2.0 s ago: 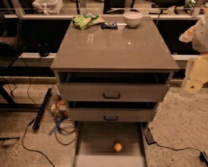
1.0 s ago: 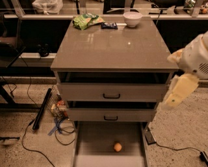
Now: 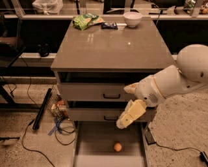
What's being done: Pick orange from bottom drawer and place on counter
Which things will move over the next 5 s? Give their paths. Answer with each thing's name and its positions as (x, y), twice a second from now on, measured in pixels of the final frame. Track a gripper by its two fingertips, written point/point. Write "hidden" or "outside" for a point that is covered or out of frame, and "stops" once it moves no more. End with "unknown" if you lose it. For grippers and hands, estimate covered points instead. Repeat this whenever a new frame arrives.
cream two-finger gripper: (119, 126)/(125, 89) (116, 133)/(125, 97) (116, 144)/(125, 112) (115, 152)/(126, 122) (117, 152)/(128, 122) (124, 152)/(134, 125) (129, 151)/(139, 128) (127, 152)/(137, 128) (122, 155)/(131, 130) (117, 157)/(126, 134) (113, 159)/(122, 136)

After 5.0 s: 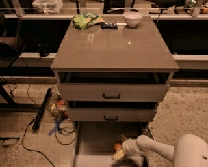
orange: (118, 147) (118, 147) (118, 147) (120, 148) (126, 145) (134, 141) (135, 141) (140, 138) (147, 133) (151, 127) (152, 124)
cream two-finger gripper: (113, 159)/(122, 136) (111, 157)/(120, 137) (111, 153)/(116, 141) (115, 151)/(120, 142) (122, 148)/(125, 139) (130, 144)/(132, 135) (131, 144)/(132, 135) (135, 140)/(137, 131) (142, 137)/(143, 127) (146, 131)/(148, 121) (148, 128)/(149, 117)

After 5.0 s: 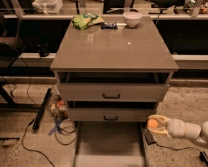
orange: (152, 124) (160, 109) (169, 95) (174, 88) (180, 77) (180, 59) (173, 48) (165, 47) (163, 46) (156, 41) (149, 39)
cream two-finger gripper: (148, 128)/(149, 117) (155, 113)/(156, 102) (164, 99)/(164, 87) (169, 92)/(169, 80) (174, 82)/(176, 69) (174, 63)/(176, 51) (167, 51)/(168, 41) (159, 49)/(160, 40) (157, 48)/(158, 39) (150, 43)/(152, 35) (142, 40)/(145, 33)

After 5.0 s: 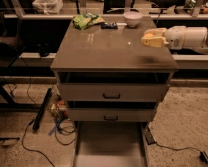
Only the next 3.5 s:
orange: (149, 39) (143, 38) (135, 38) (131, 39) (127, 41) (126, 42) (125, 42) (124, 47)
cream two-finger gripper: (142, 40)/(145, 33) (136, 39)/(139, 32) (129, 38)/(132, 31) (124, 40)/(128, 33) (121, 42)/(125, 36) (119, 43)/(123, 36) (118, 44)/(123, 37) (117, 45)/(123, 37)

